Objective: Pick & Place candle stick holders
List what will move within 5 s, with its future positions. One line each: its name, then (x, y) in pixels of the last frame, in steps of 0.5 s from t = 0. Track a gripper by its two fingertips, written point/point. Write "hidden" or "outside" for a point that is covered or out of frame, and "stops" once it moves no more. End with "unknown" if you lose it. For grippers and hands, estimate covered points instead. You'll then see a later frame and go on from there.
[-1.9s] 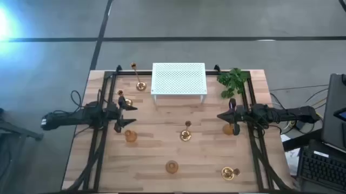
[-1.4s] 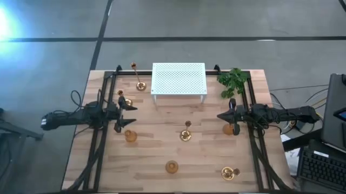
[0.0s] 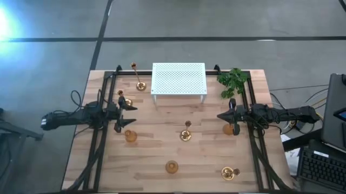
robot's right gripper: (217, 116)/(217, 116) (217, 116)/(217, 116) (217, 116)/(217, 116) (217, 116)/(217, 116) (218, 115)/(218, 115) (225, 114)/(225, 114) (206, 109)/(206, 109) (202, 117)/(202, 117) (209, 126)/(209, 126) (206, 129)/(206, 129) (195, 132)/(196, 127)

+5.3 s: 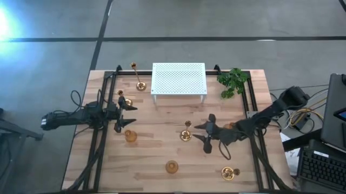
tall gold candlestick holder: (186, 131) (186, 131) (186, 128) (190, 111) (191, 88) (186, 72) (186, 60) stops
robot's right gripper: (192, 134)/(193, 127) (183, 132)/(185, 125) (185, 127)/(185, 126) (190, 107)/(190, 107) (190, 81)/(190, 81) (184, 66)/(184, 66) (185, 54)/(185, 54) stops

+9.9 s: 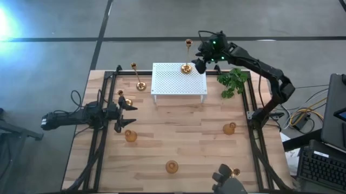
robot's right gripper: (192, 62)/(195, 56) (214, 74)/(216, 69) (229, 104)/(229, 100) (228, 140)/(228, 137) (238, 159)/(239, 157) (242, 168)/(242, 168) (239, 177)/(241, 171) (236, 177)/(239, 167) (239, 176)/(242, 165) (240, 183)/(244, 173) (231, 178)/(234, 169)

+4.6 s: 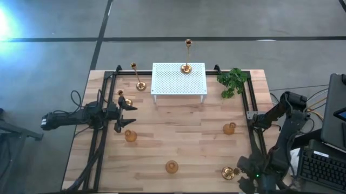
short gold candlestick holder: (230, 173) (230, 173) (230, 173) (229, 173) (225, 165) (220, 141) (217, 111) (213, 90) (207, 78) (204, 68) (203, 64)
robot's right gripper: (239, 182)/(242, 173) (231, 177)/(234, 169) (229, 175)/(232, 169) (226, 169)/(226, 168) (222, 161)/(222, 161) (217, 137)/(218, 136) (216, 100)/(216, 100) (214, 86)/(214, 86) (206, 74)/(206, 74) (201, 65)/(201, 65) (202, 61)/(202, 61)

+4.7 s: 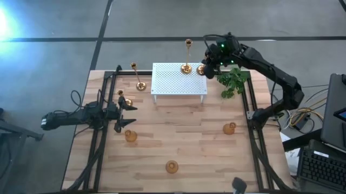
robot's right gripper: (202, 62)/(202, 62) (200, 61)/(200, 60) (198, 57)/(198, 57) (197, 59)/(197, 59) (197, 60)/(197, 60) (196, 60)/(197, 60) (196, 62)/(196, 62) (195, 63)/(195, 62) (195, 63)/(196, 62) (195, 64)/(196, 62) (195, 64)/(198, 60)

